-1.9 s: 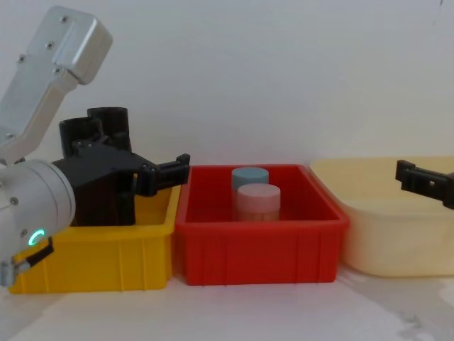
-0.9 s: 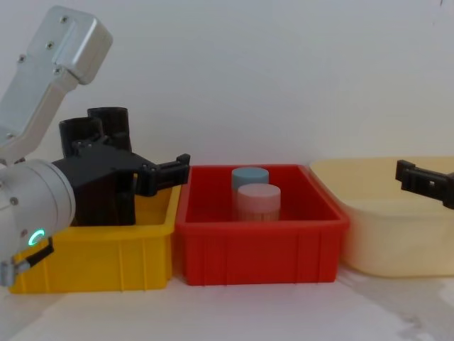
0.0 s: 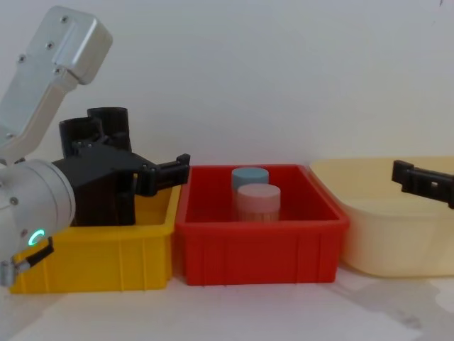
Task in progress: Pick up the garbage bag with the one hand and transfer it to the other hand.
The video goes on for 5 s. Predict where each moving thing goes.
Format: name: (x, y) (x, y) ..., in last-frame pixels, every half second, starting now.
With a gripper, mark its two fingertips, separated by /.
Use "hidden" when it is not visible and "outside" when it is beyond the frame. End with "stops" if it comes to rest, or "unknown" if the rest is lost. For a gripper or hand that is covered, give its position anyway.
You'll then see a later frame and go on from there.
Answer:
pink-lidded toothpick jar: (258, 219) (258, 219) (258, 219) (258, 219) (258, 219) (258, 219) (258, 219) (258, 213) (259, 199) (269, 188) (317, 189)
robot's right gripper: (397, 169)/outside (343, 177)/(396, 155) (293, 196)/(339, 169) (266, 195)/(306, 167) (250, 195)/(289, 168) (239, 196)/(277, 170) (234, 206)/(270, 179) (231, 212)/(263, 188) (233, 211)/(258, 192) (244, 167)/(269, 150) (308, 72)/(337, 59)

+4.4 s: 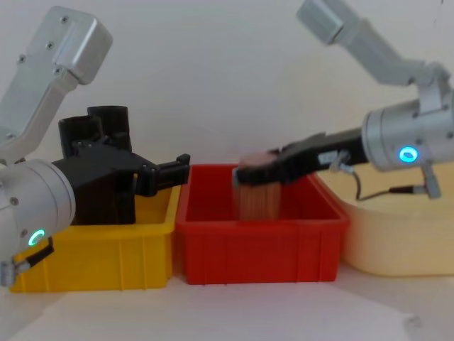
pink-lidded toothpick jar: (259, 188) (308, 189) (356, 190) (405, 190) hidden hidden hidden hidden hidden hidden hidden
robot's left gripper: (130, 134)/(189, 156) (130, 134)/(189, 156) (130, 134)/(189, 156) (130, 134)/(189, 156) (130, 134)/(189, 156) (139, 129)/(198, 152) (155, 118)/(214, 138) (131, 126)/(194, 144) (72, 153)/(138, 169) (45, 162)/(111, 177) (49, 148)/(111, 162)
robot's right gripper: (239, 185)/(264, 166) (291, 87)/(319, 74) (367, 67)/(398, 55) (385, 129)/(418, 116) (383, 155)/(427, 137) (384, 162)/(428, 144) stops

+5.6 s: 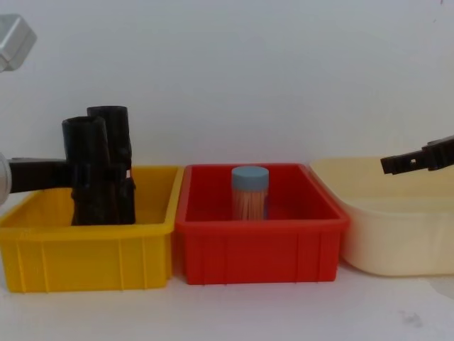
black garbage bag roll: (92, 188) (92, 187) (100, 177) (140, 129) (179, 81) (217, 56) (253, 64) (264, 67) (268, 68) stops
robot's left gripper: (70, 162)/(126, 167) (88, 169)/(127, 170) (98, 169)/(122, 169) (118, 108)/(139, 108) (161, 33)/(182, 30) (235, 38)/(255, 35) (265, 46)/(285, 44) (273, 48)/(293, 46) stops
robot's right gripper: (385, 165)/(429, 146) (385, 165)/(429, 146) (385, 165)/(429, 146) (385, 165)/(429, 146) (385, 165)/(429, 146) (385, 165)/(429, 146) (377, 160)/(419, 142) (338, 142)/(376, 126) (289, 122)/(323, 109) (264, 122)/(297, 111) (245, 129)/(279, 119)

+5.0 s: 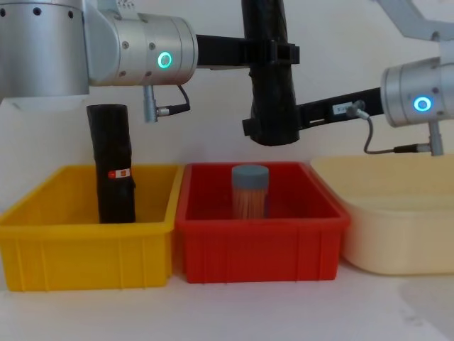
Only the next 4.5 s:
black garbage bag roll: (270, 68) (268, 68) (267, 67) (269, 66) (275, 67) (312, 71) (370, 80) (396, 121) (422, 163) (448, 204)
robot's left gripper: (277, 49)/(297, 48) (276, 49)/(296, 48) (276, 49)/(296, 47) (271, 50)/(306, 47) (262, 51)/(314, 46) stops
robot's right gripper: (245, 129)/(279, 119) (235, 128)/(269, 119) (236, 126)/(261, 120) (238, 124)/(260, 118) (245, 123)/(267, 118) (282, 126)/(305, 120) (343, 133)/(369, 127) (394, 155)/(440, 142) (417, 163)/outside (425, 166)/outside

